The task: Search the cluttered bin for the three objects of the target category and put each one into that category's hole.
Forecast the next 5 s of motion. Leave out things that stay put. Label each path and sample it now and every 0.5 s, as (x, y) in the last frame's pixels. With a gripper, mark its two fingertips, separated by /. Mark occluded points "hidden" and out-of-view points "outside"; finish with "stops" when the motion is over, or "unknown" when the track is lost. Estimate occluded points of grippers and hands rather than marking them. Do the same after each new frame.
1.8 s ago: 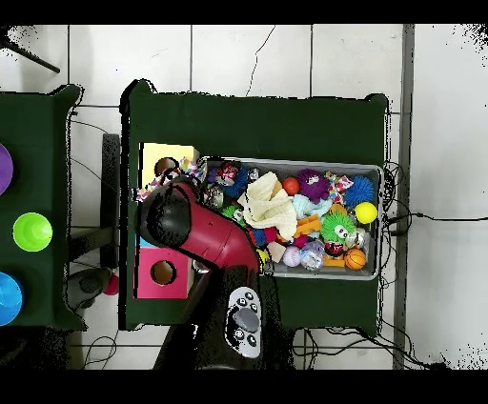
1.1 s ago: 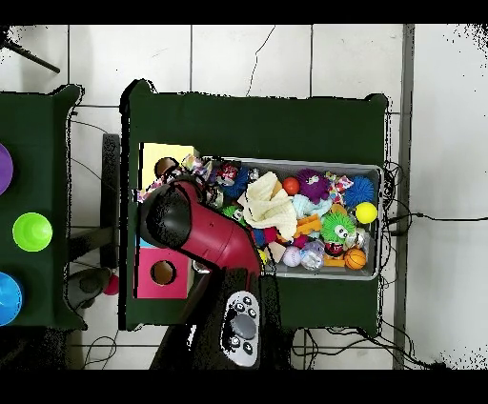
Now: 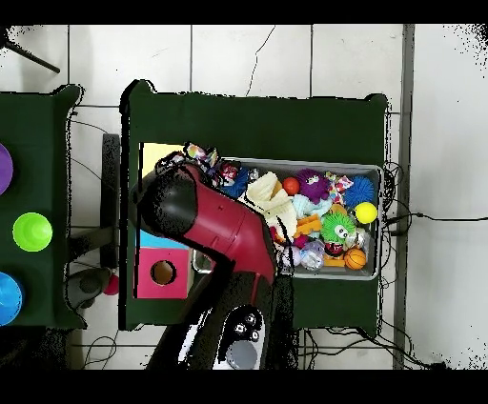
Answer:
polka-dot cloth: (184, 171) (187, 166) (187, 165) (178, 167) (169, 168) (165, 173) (164, 174) (165, 177) (168, 176) (169, 170) (165, 165)
gripper: (200, 163)/(200, 163) (199, 159)/(199, 159) (197, 159)/(197, 159) (185, 162)/(185, 162) (175, 159)/(175, 159) (170, 164)/(170, 164) (172, 166)/(172, 166) (176, 166)/(176, 166) (180, 166)/(180, 166) (179, 156)/(179, 156) (173, 151)/(173, 151)

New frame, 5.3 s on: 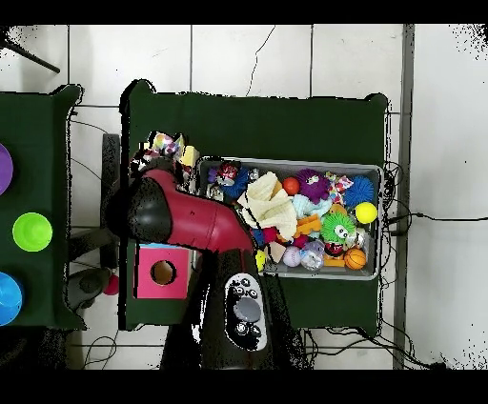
polka-dot cloth: (162, 165) (163, 169) (164, 174) (165, 176) (165, 178) stops
gripper: (170, 151)/(170, 151) (171, 156)/(171, 156) (172, 161)/(172, 161) (173, 164)/(173, 164) (165, 163)/(181, 169) (166, 165)/(182, 171) (163, 168)/(179, 174) (156, 175)/(173, 181) (157, 176)/(174, 182) (193, 179)/(209, 185) (251, 177)/(266, 184)

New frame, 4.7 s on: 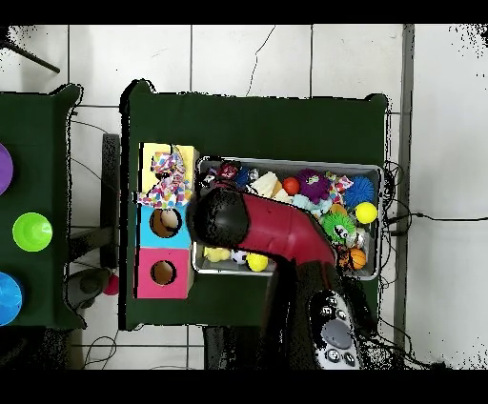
gripper: (218, 177)/(234, 184) (264, 178)/(279, 185) (275, 180)/(291, 185) (279, 177)/(295, 182) (297, 180)/(312, 185) (314, 181)/(328, 185) (313, 175)/(328, 178) (313, 178)/(328, 180) (323, 176)/(338, 178) (341, 171)/(356, 171) (344, 171)/(359, 170)

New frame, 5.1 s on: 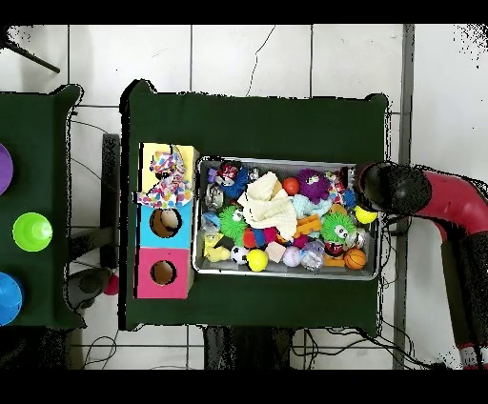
gripper: (343, 170)/(358, 169) (338, 164)/(353, 162) (334, 165)/(349, 163) (327, 174)/(342, 172) (325, 178)/(339, 177) (327, 178)/(341, 176) (335, 181)/(349, 178) (337, 186)/(351, 181) (331, 194)/(344, 189) (330, 195)/(342, 190) (335, 193)/(335, 193)

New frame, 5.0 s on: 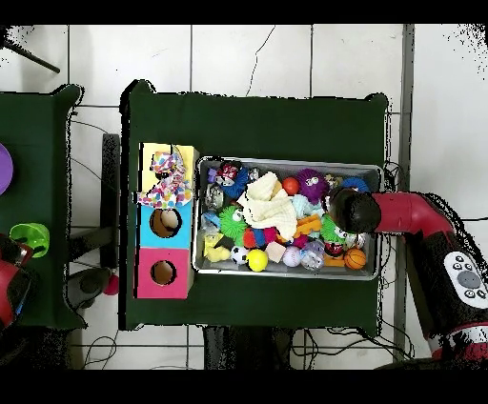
polka-dot cloth: (338, 194) (334, 194) (322, 194) (302, 194) (268, 188) (223, 188) (185, 181) hidden hidden hidden hidden
blue spiky ball: (354, 192) (353, 192) (343, 191) (326, 189) hidden hidden hidden hidden hidden hidden hidden
green plastic cup: (30, 240) (26, 233) (25, 235) (27, 236) (24, 233) (24, 233) (24, 234) (27, 235) (30, 232) stops
gripper: (335, 193)/(335, 193) (335, 194)/(335, 194) (324, 200)/(324, 200) (303, 201)/(303, 201) (272, 193)/(272, 193) (229, 198)/(229, 198) (193, 188)/(193, 188) (209, 175)/(209, 175) (235, 170)/(235, 170) (237, 167)/(237, 167) (216, 170)/(216, 170)

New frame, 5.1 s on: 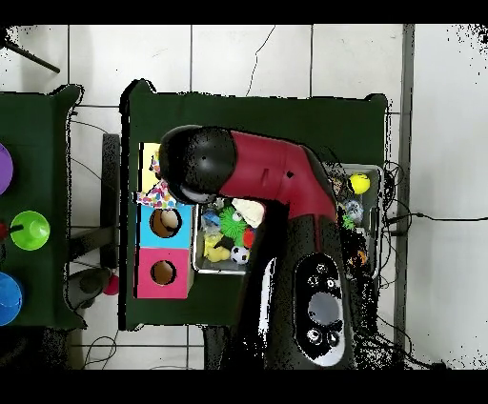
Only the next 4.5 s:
green plastic cup: (30, 230) (30, 230) (30, 230) (30, 230) (30, 232) (26, 228) (21, 223) (2, 218) hidden hidden
gripper: (207, 171)/(207, 171) (193, 175)/(193, 175) (200, 176)/(200, 176) (190, 167)/(190, 167) (177, 151)/(177, 151) (173, 139)/(173, 139) (174, 146)/(174, 146) (177, 157)/(177, 157) (173, 169)/(173, 169) (169, 174)/(169, 174)

